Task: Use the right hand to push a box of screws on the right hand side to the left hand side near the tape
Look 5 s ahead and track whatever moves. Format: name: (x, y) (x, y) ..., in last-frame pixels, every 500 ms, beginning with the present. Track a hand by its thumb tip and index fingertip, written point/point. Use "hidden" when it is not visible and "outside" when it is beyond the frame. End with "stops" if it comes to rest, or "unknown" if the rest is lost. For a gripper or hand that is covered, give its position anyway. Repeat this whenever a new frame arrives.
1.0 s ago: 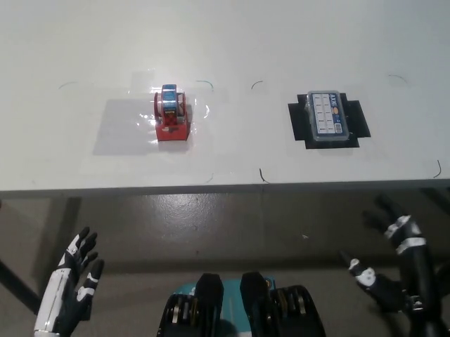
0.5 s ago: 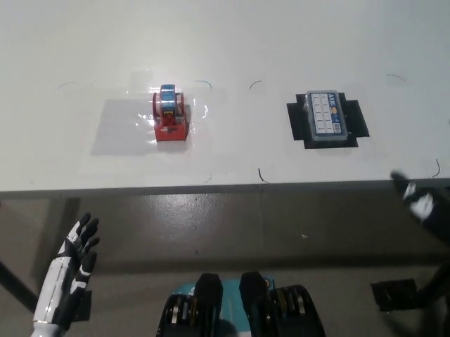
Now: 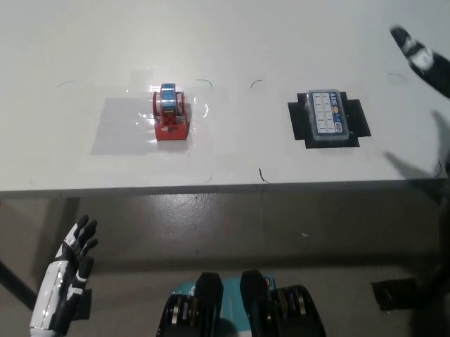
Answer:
clear plastic screw box: (328, 115) (328, 114) (328, 115) (329, 117) (330, 118) (334, 118) (334, 118) (328, 120) (314, 122) (281, 127) (240, 134)
left robot hand: (89, 258)/(86, 216) (89, 279)/(84, 239) (89, 289)/(83, 251) (91, 282)/(82, 258) (92, 286)/(82, 262) (92, 289)/(82, 267) (94, 289)/(84, 266) (95, 285)/(85, 261) (97, 280)/(86, 255) stops
right robot hand: (394, 29)/(449, 0) (331, 36)/(383, 0) (301, 81)/(339, 63) (307, 83)/(347, 66) (309, 86)/(348, 67) (316, 86)/(359, 66) (319, 78)/(364, 55) (315, 104)/(356, 82) (299, 114)/(337, 84) (258, 114)/(302, 89) (222, 106)/(265, 96)

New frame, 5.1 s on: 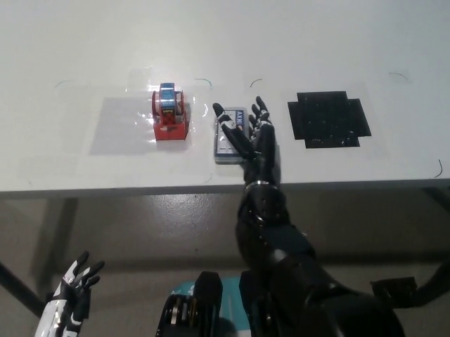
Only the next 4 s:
clear plastic screw box: (231, 136) (219, 138) (215, 138) (202, 139) (192, 140) stops
red tape dispenser: (169, 113) (169, 113) (169, 113) (166, 113) (157, 112) stops
left robot hand: (98, 277)/(86, 252) (97, 276)/(87, 252) (97, 276)/(87, 251) (97, 273)/(88, 249) (97, 271)/(90, 246) (94, 276)/(91, 243) (88, 285)/(92, 239) (81, 261)/(90, 209) (80, 245)/(86, 192)
right robot hand: (215, 105)/(258, 98) (203, 104)/(250, 101) (201, 100)/(249, 101) (186, 101)/(233, 98) (175, 100)/(223, 88) (229, 100)/(286, 78) (322, 105)/(392, 71) (346, 254)/(403, 195) (326, 314)/(364, 253)

